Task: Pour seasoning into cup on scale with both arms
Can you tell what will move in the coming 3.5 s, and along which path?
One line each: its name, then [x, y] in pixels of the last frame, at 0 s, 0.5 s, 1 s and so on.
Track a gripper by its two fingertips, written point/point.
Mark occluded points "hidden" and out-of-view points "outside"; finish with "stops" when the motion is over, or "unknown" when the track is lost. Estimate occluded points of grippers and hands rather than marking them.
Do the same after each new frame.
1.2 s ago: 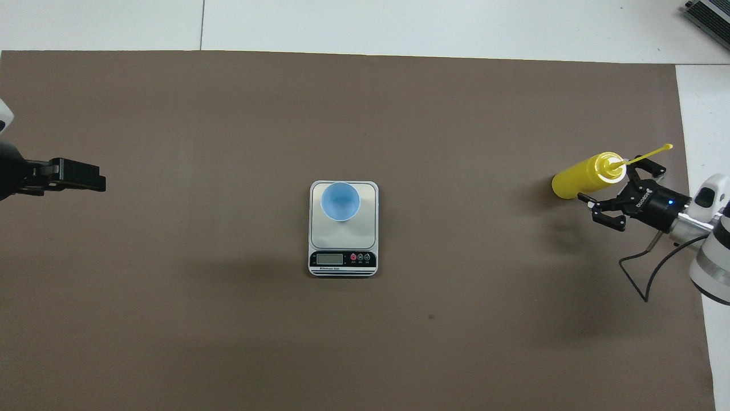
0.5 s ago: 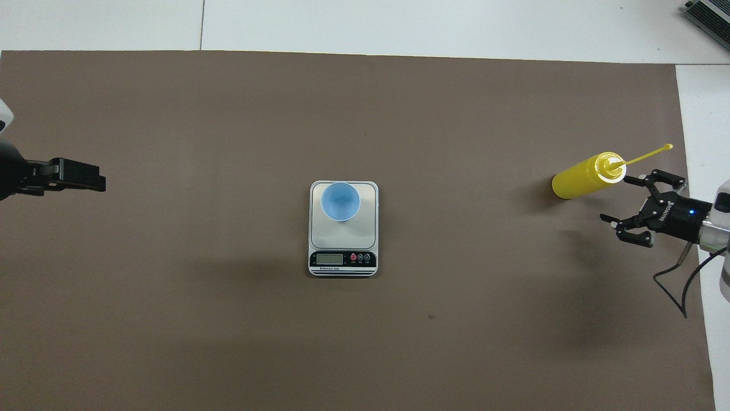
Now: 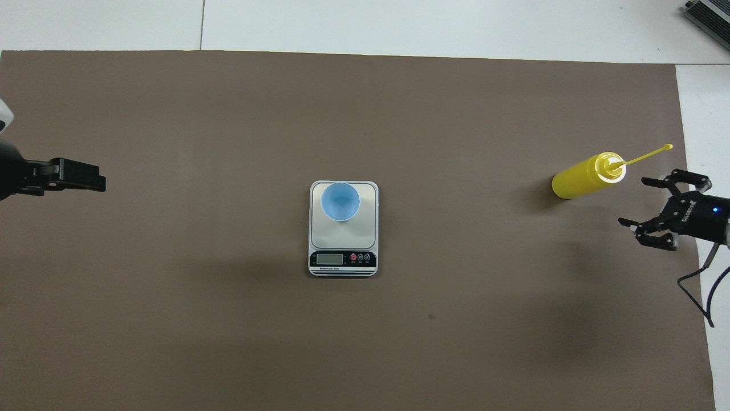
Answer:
right gripper: [619, 220]/[642, 180] [626, 230]/[647, 190] [642, 233]/[666, 196] [652, 218]/[686, 192] [641, 199]/[670, 190] [640, 188]/[649, 181] [641, 183]/[649, 173] [642, 184]/[650, 172]

